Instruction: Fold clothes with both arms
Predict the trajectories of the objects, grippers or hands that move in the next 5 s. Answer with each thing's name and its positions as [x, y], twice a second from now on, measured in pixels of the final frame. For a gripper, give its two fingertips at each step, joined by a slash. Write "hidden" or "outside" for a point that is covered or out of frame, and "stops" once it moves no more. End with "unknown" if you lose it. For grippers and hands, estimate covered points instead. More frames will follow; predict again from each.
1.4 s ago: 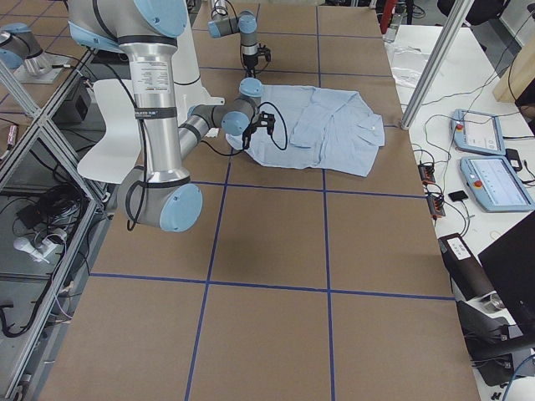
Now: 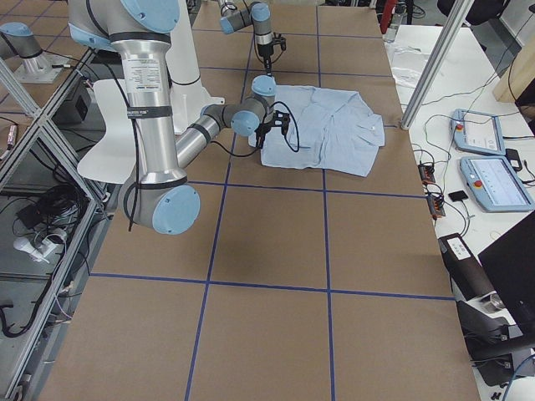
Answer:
light blue shirt: [316, 128] [322, 129] [328, 129] [333, 129] [337, 129] stops
robot's left gripper: [270, 80]/[270, 80] [279, 73]/[279, 73] [296, 60]/[296, 60] [311, 63]/[311, 63] [332, 65]/[332, 65] [346, 72]/[346, 72] [352, 78]/[352, 78] [354, 80]/[354, 80] [354, 82]/[354, 82] [354, 81]/[354, 82] [352, 78]/[356, 82]
robot's right gripper: [260, 148]/[260, 148] [271, 141]/[271, 141] [293, 133]/[293, 133] [315, 130]/[315, 130] [335, 131]/[335, 131] [346, 140]/[346, 140] [351, 146]/[351, 146] [355, 151]/[355, 151] [356, 153]/[356, 153] [355, 152]/[354, 155] [357, 148]/[352, 163]

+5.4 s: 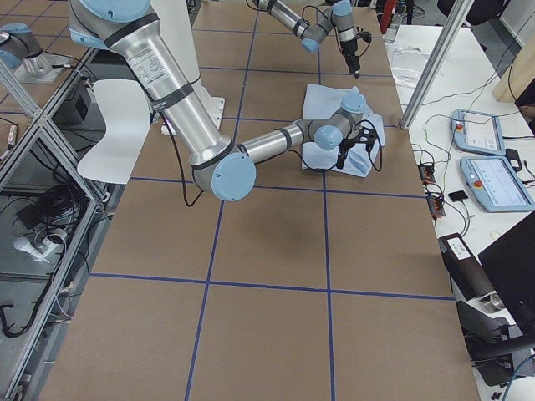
light blue shirt: [341, 130] [341, 130] [341, 130] [341, 130] [341, 130] [340, 131] [336, 134] [318, 138] [293, 143] [268, 148] [259, 150]
robot's left gripper: [352, 75]/[356, 79] [351, 74]/[356, 78] [350, 73]/[355, 78] [350, 73]/[355, 78] [349, 73]/[354, 78] [349, 74]/[354, 78] [350, 73]/[354, 77] [348, 72]/[353, 75] [346, 72]/[351, 75] [344, 73]/[349, 76] [334, 78]/[338, 81]
robot's right gripper: [344, 151]/[340, 168] [319, 152]/[315, 169] [307, 154]/[304, 170] [309, 156]/[306, 172] [309, 160]/[307, 172] [308, 165]/[308, 165] [301, 163]/[301, 163] [273, 161]/[273, 161] [230, 147]/[230, 147] [197, 135]/[197, 135] [215, 123]/[216, 133]

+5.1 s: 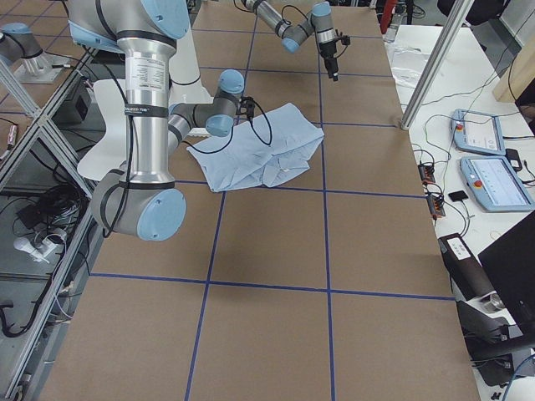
light blue shirt: [258, 150] [258, 150] [258, 150] [258, 150] [258, 150] [268, 145] [284, 137] [299, 130] [304, 128] stops
robot's left gripper: [331, 80]/[336, 82] [304, 91]/[309, 93] [286, 100]/[291, 103] [284, 106]/[289, 109] [285, 108]/[288, 110] [291, 105]/[291, 105] [315, 96]/[315, 96] [342, 98]/[342, 98] [355, 97]/[355, 97] [354, 95]/[357, 97] [340, 86]/[346, 89]
robot's right gripper: [220, 120]/[221, 132] [251, 107]/[251, 128] [260, 107]/[259, 128] [261, 108]/[260, 129] [261, 109]/[261, 129] [262, 109]/[261, 130] [264, 109]/[263, 130] [267, 106]/[267, 127] [270, 106]/[270, 127] [277, 108]/[276, 129] [277, 107]/[277, 125]

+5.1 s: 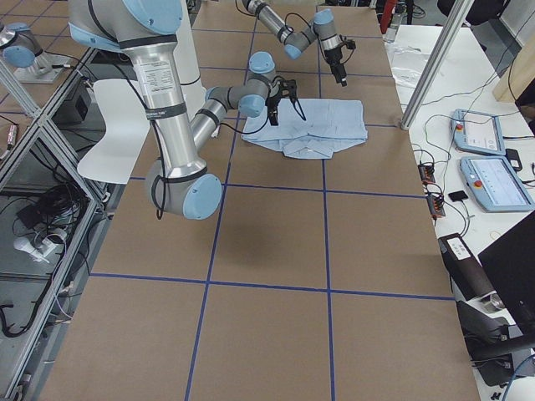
robot's left gripper: [338, 84]/[343, 87] [326, 70]/[330, 73] [323, 69]/[327, 72] [322, 71]/[326, 74] [322, 72]/[326, 74] [322, 72]/[326, 75] [322, 72]/[326, 75] [322, 72]/[326, 75] [322, 72]/[326, 75] [321, 73]/[325, 75] [318, 76]/[322, 78]
robot's right gripper: [276, 106]/[276, 124] [269, 113]/[270, 127] [264, 125]/[267, 137] [264, 129]/[268, 140] [265, 132]/[270, 143] [267, 133]/[272, 144] [267, 131]/[271, 142] [264, 131]/[269, 142] [264, 134]/[269, 144] [269, 138]/[275, 149] [274, 154]/[280, 164]

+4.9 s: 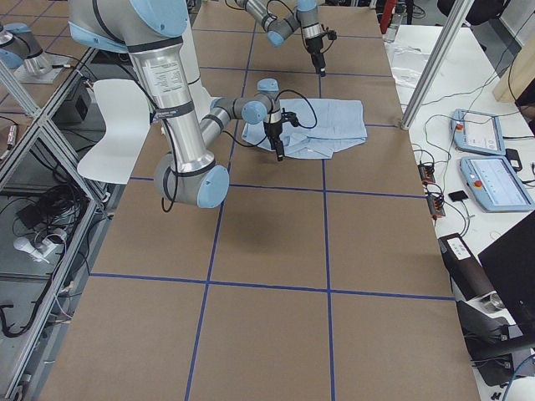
robot's right gripper: [274, 151]/[280, 161] [277, 156]/[284, 167] [290, 132]/[297, 143] [298, 129]/[305, 139] [299, 132]/[307, 142] [299, 136]/[307, 146] [305, 144]/[313, 154] [316, 159]/[325, 169] [321, 142]/[332, 153] [328, 132]/[338, 142] [322, 130]/[333, 141]

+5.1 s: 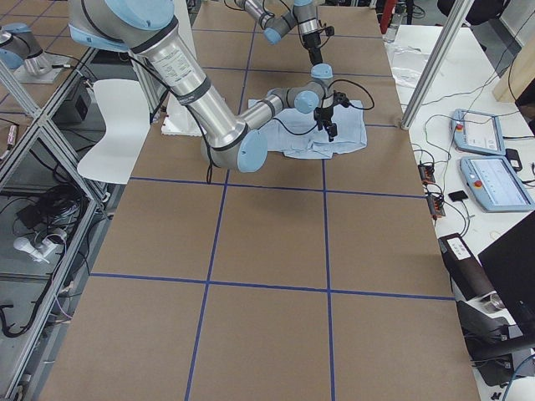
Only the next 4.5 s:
robot's left gripper: [317, 74]/[321, 75] [317, 73]/[321, 74] [317, 73]/[321, 74] [318, 73]/[321, 74] [317, 74]/[321, 74] [303, 76]/[308, 77] [267, 89]/[272, 91] [246, 99]/[252, 103] stops
robot's right gripper: [321, 131]/[331, 141] [315, 137]/[325, 148] [319, 145]/[329, 156] [326, 149]/[336, 160] [329, 146]/[339, 158] [317, 133]/[326, 148] [298, 126]/[303, 143] [285, 123]/[289, 141] stops

